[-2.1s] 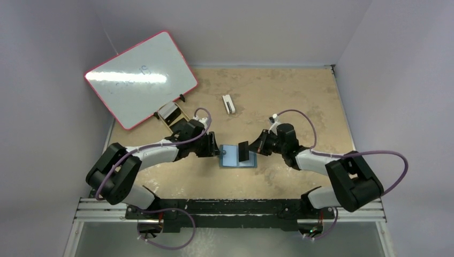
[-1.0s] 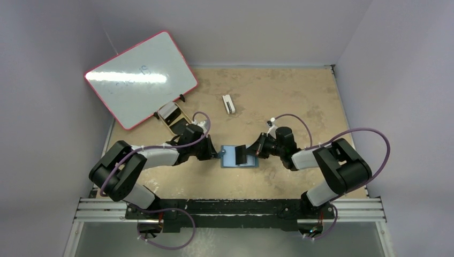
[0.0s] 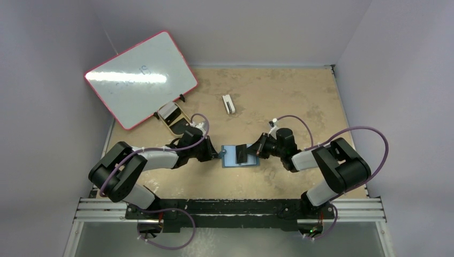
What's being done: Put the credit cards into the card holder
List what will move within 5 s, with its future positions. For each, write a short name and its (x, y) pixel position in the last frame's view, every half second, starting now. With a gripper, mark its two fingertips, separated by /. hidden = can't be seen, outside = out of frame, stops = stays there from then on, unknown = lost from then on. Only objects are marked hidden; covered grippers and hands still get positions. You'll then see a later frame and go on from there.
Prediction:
robot's left gripper: (219, 157)/(220, 157) (220, 157)/(220, 157) (220, 157)/(220, 157) (221, 158)/(221, 158) (221, 158)/(222, 158) (223, 159)/(224, 159) (219, 159)/(220, 159) (197, 131)/(209, 131) (167, 111)/(182, 115) (160, 108)/(173, 114) (163, 110)/(175, 117)
robot's right gripper: (244, 150)/(244, 150) (244, 154)/(244, 154) (242, 152)/(242, 152) (243, 147)/(247, 149) (242, 147)/(247, 149) (235, 150)/(240, 151) (236, 150)/(240, 151) (241, 143)/(248, 143) (245, 139)/(252, 139) stops

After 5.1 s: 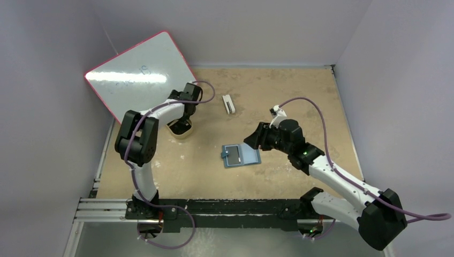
robot's left gripper: (163, 109)/(174, 116) (166, 109)/(172, 113) (166, 106)/(173, 110) (189, 115)/(199, 115) (216, 151)/(228, 152) (215, 154)/(227, 156) (218, 152)/(220, 153) (220, 152)/(220, 152) (222, 154)/(222, 154) (229, 153)/(230, 153) (230, 156)/(231, 156)
robot's right gripper: (245, 140)/(252, 139) (245, 140)/(253, 140) (245, 141)/(253, 141) (249, 146)/(259, 147) (247, 151)/(258, 154) (245, 152)/(255, 155) (244, 150)/(253, 153) (248, 151)/(258, 155) (246, 150)/(256, 154) (241, 145)/(248, 148) (241, 151)/(244, 153)

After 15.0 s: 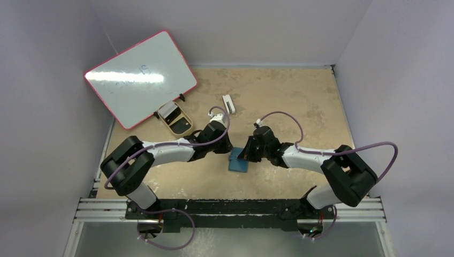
blue card holder: (238, 160) (238, 160) (239, 160) (240, 163) (243, 166) stops
robot's left gripper: (232, 147)/(233, 147) (238, 149)/(239, 149) (237, 154)/(238, 154) (236, 156)/(237, 156) (236, 149)/(237, 150) (242, 154)/(243, 154) (241, 153)/(242, 153) (241, 152)/(242, 152) (237, 152)/(238, 152) (243, 159)/(243, 159) (243, 167)/(243, 167)
robot's right gripper: (239, 157)/(239, 157) (239, 158)/(239, 158) (239, 159)/(239, 159) (240, 160)/(240, 160) (244, 165)/(244, 165) (245, 166)/(245, 166) stops

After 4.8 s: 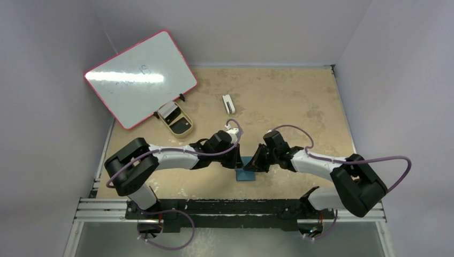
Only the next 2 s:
robot's left gripper: (243, 166)/(244, 166) (243, 166)/(243, 167) (241, 158)/(243, 158) (217, 111)/(231, 112) (196, 121)/(212, 121)
robot's right gripper: (245, 169)/(245, 169) (245, 169)/(245, 169) (246, 157)/(250, 159) (264, 125)/(281, 129) (274, 125)/(291, 128)

